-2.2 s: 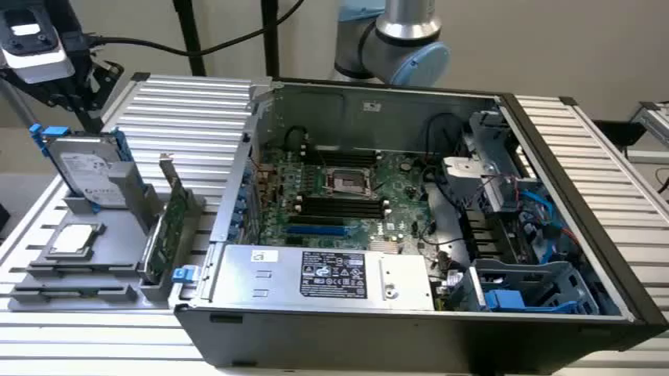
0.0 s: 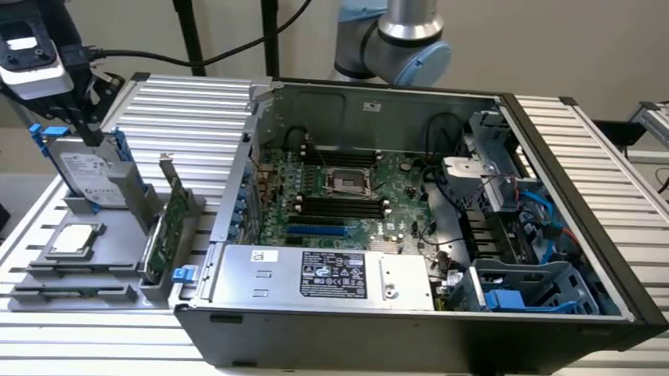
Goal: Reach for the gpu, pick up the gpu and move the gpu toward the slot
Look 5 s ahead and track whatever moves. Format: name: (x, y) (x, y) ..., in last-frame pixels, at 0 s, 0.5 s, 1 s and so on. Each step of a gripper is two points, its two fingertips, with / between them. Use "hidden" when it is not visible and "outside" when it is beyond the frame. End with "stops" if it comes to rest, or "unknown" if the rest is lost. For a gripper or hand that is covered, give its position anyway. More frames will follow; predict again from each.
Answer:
robot gripper: (90, 145)/(98, 144) (97, 154)/(105, 153) (105, 162)/(113, 161) (114, 172)/(123, 170) (122, 180)/(130, 179) (130, 190)/(138, 189) (131, 191)/(140, 190) (130, 192)/(142, 191) (127, 193)/(145, 191) (124, 193)/(147, 191) (120, 193)/(150, 191)

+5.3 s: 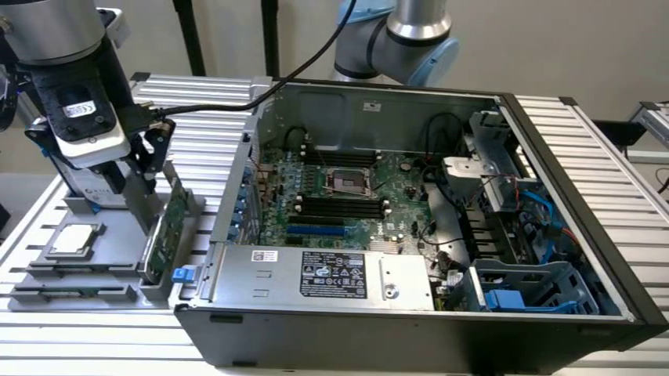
robot gripper: (118, 193)/(152, 191) (122, 198)/(154, 196) (123, 203)/(156, 202) (125, 207)/(159, 207) (128, 212)/(163, 212) (135, 219)/(167, 217) (141, 225)/(170, 222) (147, 231)/(173, 227) (149, 234)/(175, 230) stops

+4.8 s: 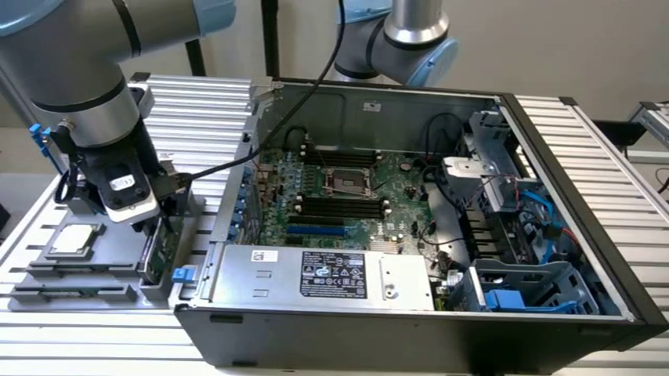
green graphics card: (166, 230) (166, 230) (166, 230) (165, 230) (165, 230) (163, 230) (162, 230) (159, 227) (155, 223) (151, 219) (147, 212)
robot gripper: (151, 235)/(174, 232) (151, 234)/(172, 232) (151, 234)/(170, 232) (151, 233)/(168, 232) (150, 233)/(167, 232) (149, 232)/(165, 231) (148, 232)/(164, 231) (145, 229)/(161, 228) (141, 224)/(158, 222) (138, 218)/(155, 217) (134, 209)/(152, 208)

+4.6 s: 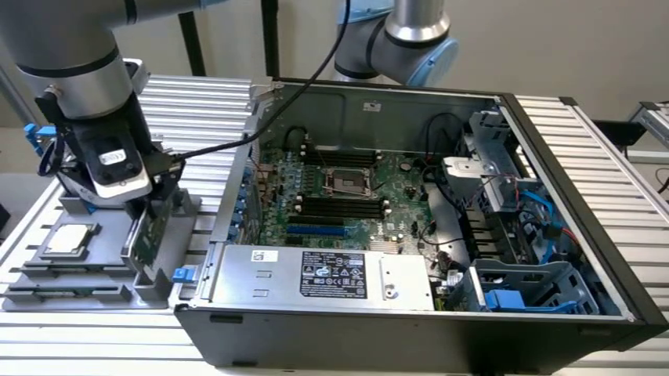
green graphics card: (151, 218) (146, 210) (142, 201) (138, 192) (137, 181) (145, 168) (157, 157) (172, 148) (189, 141) (210, 139) (230, 137)
robot gripper: (137, 217)/(155, 216) (133, 206)/(151, 205) (130, 196)/(147, 195) (126, 183)/(143, 182) (124, 169)/(142, 168) (134, 155)/(152, 154) (145, 141)/(164, 140) (161, 129)/(181, 128) (179, 120)/(199, 119) (201, 118)/(221, 118) (224, 116)/(243, 116)

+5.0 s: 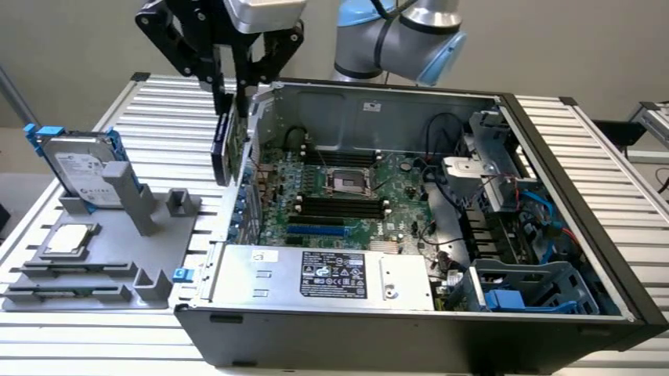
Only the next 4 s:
green graphics card: (230, 137) (252, 138) (276, 140) (299, 142) (321, 144) (334, 146) (348, 149) (362, 151) (376, 154)
robot gripper: (224, 116)/(243, 116) (246, 117)/(265, 119) (269, 120)/(288, 122) (292, 123)/(310, 125) (313, 126)/(331, 128) (327, 129)/(344, 131) (340, 132)/(357, 134) (354, 135)/(371, 137) (367, 138)/(384, 140)

